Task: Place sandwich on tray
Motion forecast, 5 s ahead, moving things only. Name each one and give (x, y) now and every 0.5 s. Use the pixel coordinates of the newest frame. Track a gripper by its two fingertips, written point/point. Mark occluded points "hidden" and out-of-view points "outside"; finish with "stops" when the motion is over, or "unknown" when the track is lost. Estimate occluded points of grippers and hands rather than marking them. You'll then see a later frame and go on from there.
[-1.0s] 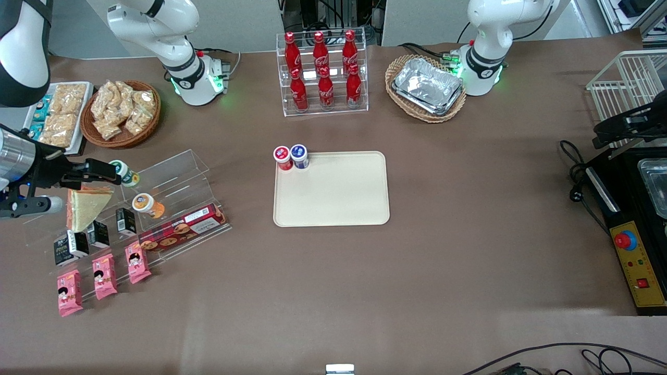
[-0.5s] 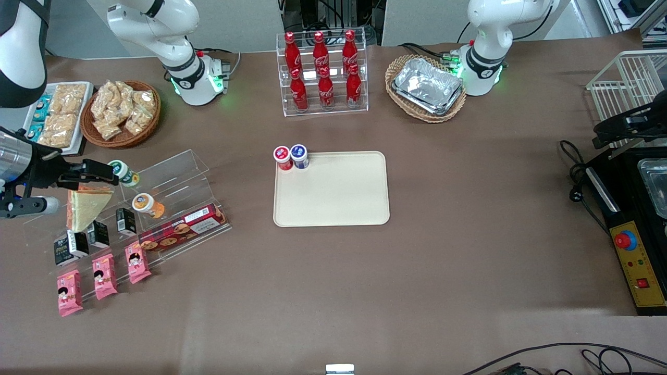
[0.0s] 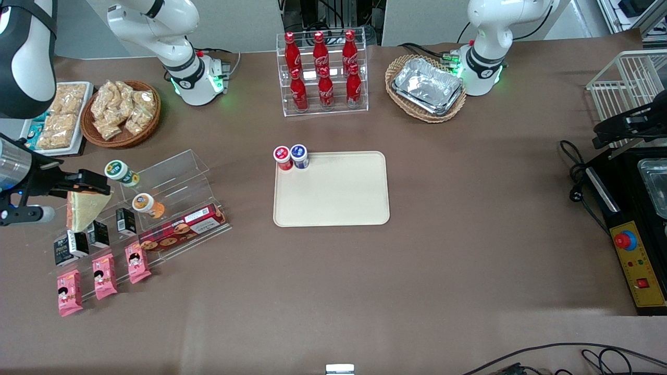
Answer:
wrapped triangular sandwich: (88, 206) (88, 206) (88, 206) (88, 206) (88, 206) (88, 206) (88, 206) (88, 206) (78, 207) (66, 208) (91, 216)
gripper: (68, 194)/(107, 191) (16, 186)/(54, 191) (15, 171)/(45, 188) (41, 178)/(67, 196) (60, 184)/(85, 201) (63, 186)/(88, 202) (66, 187)/(90, 204) (69, 193)/(92, 208) (76, 198)/(87, 204) (59, 201)/(70, 205) (52, 210)/(65, 211)

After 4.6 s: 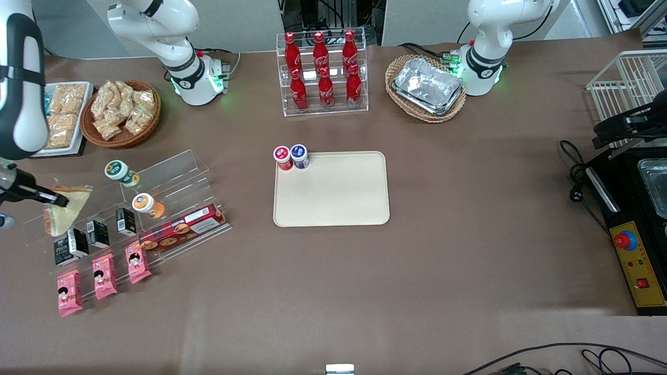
wrapped triangular sandwich: (65, 208) (95, 217) (127, 225) (196, 220) (260, 215) (286, 211) (313, 206) (328, 204) (331, 208) stops
gripper: (55, 200)/(66, 204) (55, 212)/(69, 212) (114, 217)/(128, 212) (188, 210)/(200, 202) (246, 208)/(256, 198) (277, 216)/(285, 204) (310, 209)/(314, 199) (322, 205)/(324, 195) (327, 209)/(328, 197) (324, 217)/(328, 192) (295, 225)/(309, 199)

